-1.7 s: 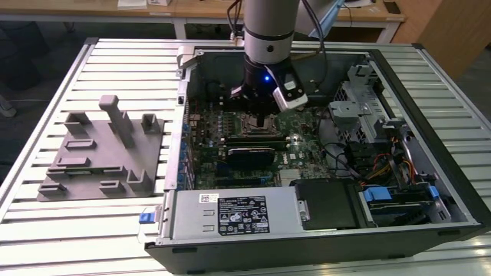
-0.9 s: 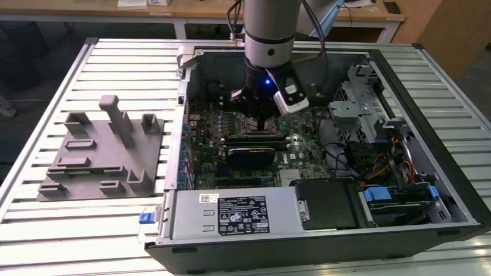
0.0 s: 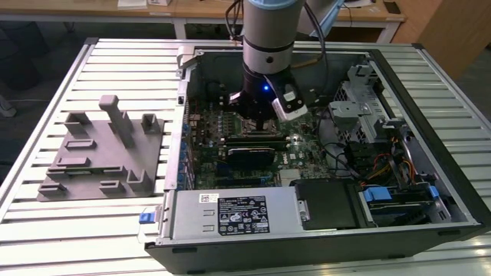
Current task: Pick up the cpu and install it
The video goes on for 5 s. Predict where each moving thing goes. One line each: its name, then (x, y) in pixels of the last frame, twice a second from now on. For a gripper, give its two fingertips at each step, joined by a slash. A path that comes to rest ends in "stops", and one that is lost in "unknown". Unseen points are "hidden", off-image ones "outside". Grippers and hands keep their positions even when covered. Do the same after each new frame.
gripper: (259, 131)/(259, 131) (257, 132)/(256, 132) (257, 133)/(256, 133) (254, 133)/(254, 133) (250, 135)/(250, 135) (249, 135)/(249, 135) (247, 135)/(247, 135) stops

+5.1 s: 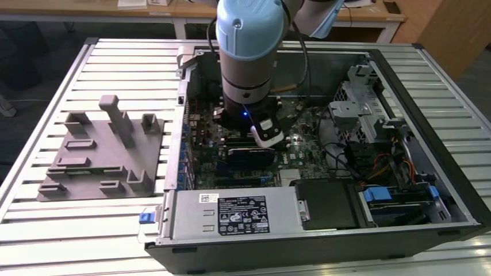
gripper: (244, 137)/(244, 137) (244, 138)/(244, 138) (243, 137)/(243, 137) (242, 137)/(242, 137) (242, 137)/(242, 137) (241, 137)/(241, 137) (241, 137)/(240, 137) (241, 137)/(240, 137) (241, 133)/(241, 133) (241, 127)/(241, 127) (241, 126)/(241, 126)

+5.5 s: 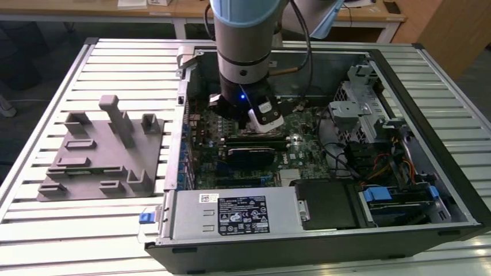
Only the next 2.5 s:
gripper: (243, 130)/(243, 130) (249, 130)/(249, 130) (254, 129)/(254, 129) (256, 125)/(256, 125) (260, 124)/(259, 123) (262, 120)/(262, 120)

